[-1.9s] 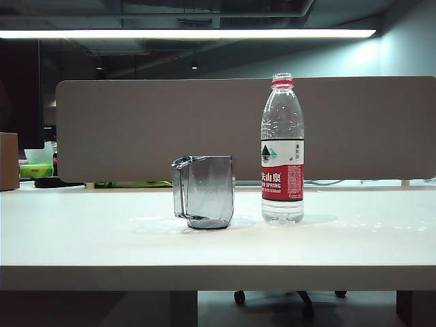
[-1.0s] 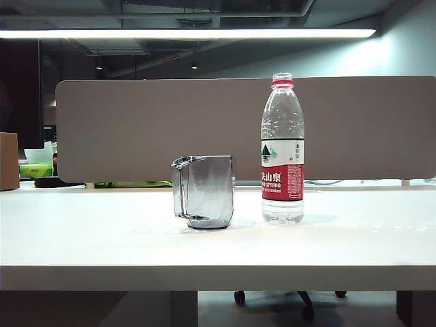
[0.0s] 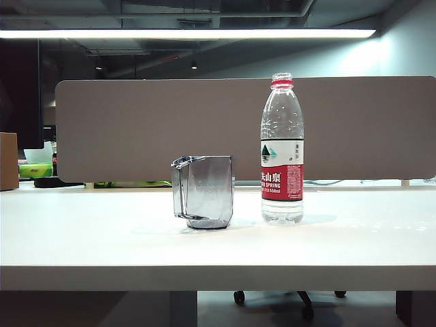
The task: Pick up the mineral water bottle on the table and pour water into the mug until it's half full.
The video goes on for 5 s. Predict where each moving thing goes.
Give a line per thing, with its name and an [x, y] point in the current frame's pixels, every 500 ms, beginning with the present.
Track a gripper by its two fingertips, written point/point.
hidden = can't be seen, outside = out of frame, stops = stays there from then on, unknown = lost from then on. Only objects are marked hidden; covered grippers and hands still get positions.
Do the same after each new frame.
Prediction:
clear water bottle with red label: [283, 151] [283, 151] [283, 151] [282, 151] [271, 151] [274, 151] [278, 149] [313, 141] [316, 130] [315, 119] [320, 113]
robot's right gripper: outside [388, 53]/[417, 61] [296, 137]/[342, 139] [260, 152]/[306, 156] [254, 161]/[297, 164] [248, 168]/[284, 170] [259, 169]/[278, 169] [307, 162]/[321, 150] [319, 153]/[327, 136] [323, 138]/[327, 120] [333, 135]/[333, 116]

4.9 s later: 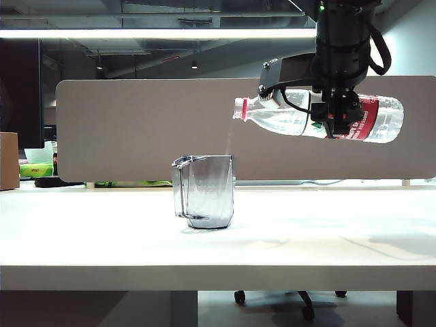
clear water bottle with red label: [320, 114] [317, 107] [317, 103] [318, 101] [322, 100] [323, 99] [311, 102] [280, 110] [273, 131] [279, 148] [284, 151]
robot's right gripper: [332, 135]/[332, 116] [331, 127]/[330, 108] [327, 122]/[325, 103] [332, 120]/[329, 101] [338, 117]/[334, 98] [339, 116]/[335, 97] [330, 120]/[328, 101] [276, 132]/[292, 123] [253, 148]/[273, 149] [262, 169]/[284, 171] [265, 170]/[311, 173]

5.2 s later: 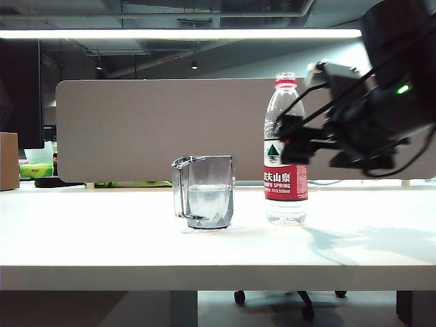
robot's right gripper: [282, 161]/[331, 164] [381, 119]/[382, 119] [427, 120]/[428, 120] outside outside outside outside outside stops

